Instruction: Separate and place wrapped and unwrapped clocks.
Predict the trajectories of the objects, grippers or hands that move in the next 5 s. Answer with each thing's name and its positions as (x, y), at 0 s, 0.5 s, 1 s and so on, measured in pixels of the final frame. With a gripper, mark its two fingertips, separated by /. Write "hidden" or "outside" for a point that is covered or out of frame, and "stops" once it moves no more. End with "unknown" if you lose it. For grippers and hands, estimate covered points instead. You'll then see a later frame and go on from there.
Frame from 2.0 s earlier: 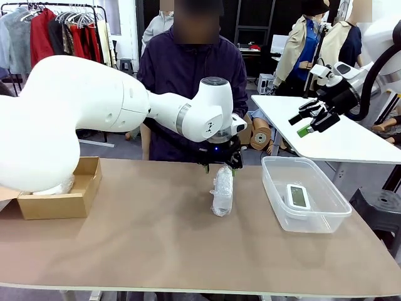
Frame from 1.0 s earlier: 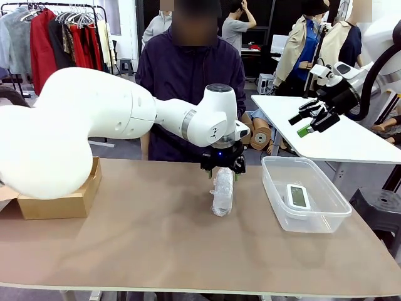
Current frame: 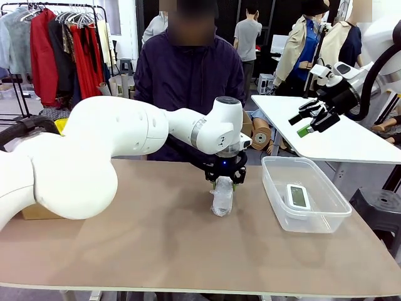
oblong bubble-wrapped clock: (222, 191) (218, 182) (214, 173) (207, 158) (195, 133) (193, 120) (197, 114) (197, 114) (197, 114) (175, 115) (125, 123)
robot's left gripper: (235, 188)/(216, 186) (231, 188)/(218, 186) (231, 170)/(218, 166) (216, 154)/(201, 150) (206, 126)/(190, 124) (209, 109)/(192, 107) (211, 110)/(194, 108) (210, 110)/(194, 108) (210, 110)/(194, 108) (191, 111)/(175, 109) (137, 121)/(119, 118)

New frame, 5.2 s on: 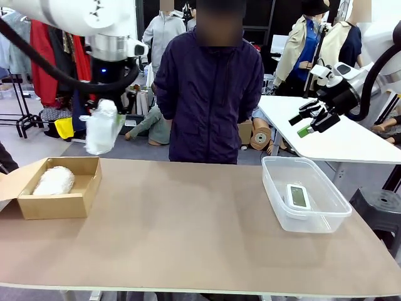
oblong bubble-wrapped clock: (103, 127) (79, 129) (66, 134) (68, 134) (68, 139) (69, 148) (77, 159) (80, 164) (78, 165) (77, 168) (76, 172)
robot's left gripper: (117, 124)/(99, 121) (93, 125)/(74, 122) (81, 129)/(62, 127) (83, 130)/(65, 128) (82, 133)/(64, 132) (80, 142)/(65, 141) (88, 153)/(74, 153) (92, 158)/(77, 158) (90, 158)/(76, 158) (86, 159)/(72, 159) (85, 160)/(71, 160)

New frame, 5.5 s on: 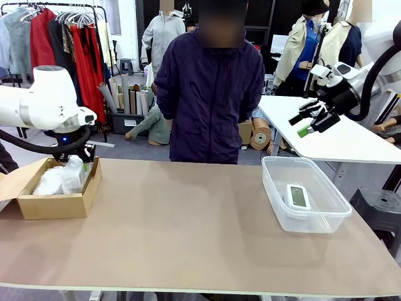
oblong bubble-wrapped clock: (75, 176) (74, 180) (72, 183) (73, 184) (76, 182) (77, 179) stops
robot's left gripper: (85, 170)/(71, 169) (84, 176)/(70, 175) (85, 179)/(72, 179) (86, 182)/(72, 181) (92, 177)/(68, 177) (94, 167)/(69, 166) (92, 164)/(66, 164) (92, 165)/(66, 165) (88, 173)/(62, 171) (74, 162)/(57, 154) (75, 147)/(69, 136)

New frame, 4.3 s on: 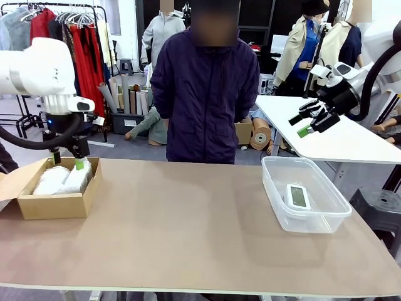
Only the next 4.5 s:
robot's left gripper: (80, 170)/(59, 164) (75, 148)/(64, 138) (76, 148)/(69, 137) (83, 153)/(77, 141) (94, 159)/(102, 144) (88, 154)/(104, 139) (93, 140)/(105, 126) (92, 132)/(100, 117) stops

